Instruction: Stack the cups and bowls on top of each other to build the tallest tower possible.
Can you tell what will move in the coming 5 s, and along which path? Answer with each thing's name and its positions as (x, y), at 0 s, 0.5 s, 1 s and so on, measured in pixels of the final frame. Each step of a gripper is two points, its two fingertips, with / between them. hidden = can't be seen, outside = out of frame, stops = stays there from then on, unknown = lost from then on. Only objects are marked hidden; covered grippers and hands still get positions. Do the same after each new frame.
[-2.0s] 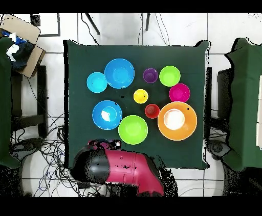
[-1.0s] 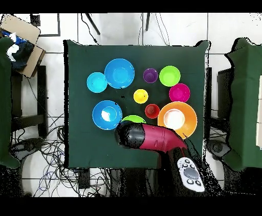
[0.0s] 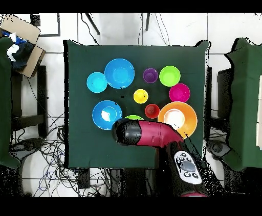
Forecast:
gripper: (123, 124)/(131, 124) (123, 124)/(132, 123) (122, 127)/(130, 127) (120, 130)/(128, 129) (118, 130)/(126, 130) (117, 132)/(125, 131) (116, 133)/(124, 132) (114, 133)/(122, 132) (114, 132)/(122, 132) (115, 131)/(123, 130) (118, 130)/(126, 130)

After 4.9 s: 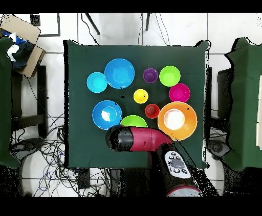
gripper: (117, 130)/(125, 130) (121, 128)/(129, 128) (124, 126)/(132, 126) (122, 124)/(130, 124) (121, 123)/(129, 123) (121, 123)/(129, 123) (121, 123)/(129, 123) (121, 123)/(129, 123) (121, 123)/(129, 123) (119, 123)/(127, 123) (113, 123)/(121, 122)

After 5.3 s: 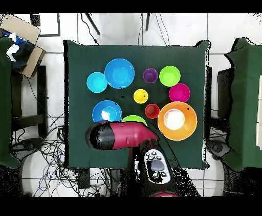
blue bowl: (107, 115) (107, 115) (107, 115) (107, 115) (107, 115) (107, 115) (107, 115) (107, 116) (104, 118) (102, 119) (105, 116)
gripper: (105, 125)/(114, 124) (103, 133)/(111, 132) (104, 139)/(112, 139) (100, 142)/(108, 143) (99, 140)/(107, 141) (99, 134)/(106, 135) (93, 130)/(100, 130) (88, 124)/(95, 125) (90, 126)/(97, 127) (91, 127)/(98, 128) (88, 122)/(96, 123)

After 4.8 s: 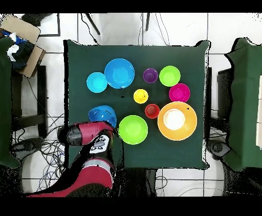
blue bowl: (103, 118) (106, 113) (106, 113) (106, 113) (106, 113) (107, 113) (107, 113) (106, 115) (110, 117) stops
gripper: (90, 125)/(97, 125) (86, 120)/(94, 120) (87, 119)/(95, 120) (91, 122)/(98, 123) (89, 120)/(96, 121) (87, 118)/(94, 119) (91, 116)/(98, 117) (94, 118)/(99, 119) (98, 114)/(99, 115) (98, 115)/(99, 115) (96, 112)/(96, 112)

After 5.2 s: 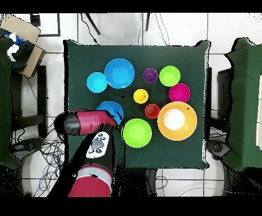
blue bowl: (109, 116) (107, 117) (106, 121) (110, 124) (115, 126) (120, 128) (124, 130) (129, 133) (133, 134) (136, 135) (137, 134)
gripper: (95, 112)/(95, 112) (92, 113)/(92, 113) (91, 117)/(91, 117) (94, 120)/(94, 120) (99, 121)/(99, 121) (104, 122)/(104, 122) (109, 125)/(109, 125) (113, 128)/(113, 128) (116, 130)/(116, 130) (120, 131)/(120, 131) (121, 130)/(121, 130)

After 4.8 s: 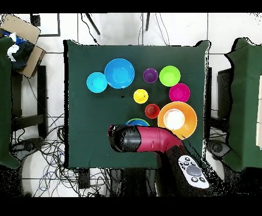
blue bowl: (137, 134) (138, 133) (144, 134) (138, 134) stops
gripper: (121, 130)/(121, 130) (122, 130)/(122, 130) (127, 130)/(130, 130) (125, 129)/(133, 131) (123, 131)/(131, 133) (116, 131)/(124, 132) (107, 132)/(115, 133) (106, 134)/(114, 135) (107, 133)/(114, 134) (113, 126)/(121, 127) (119, 122)/(127, 123)

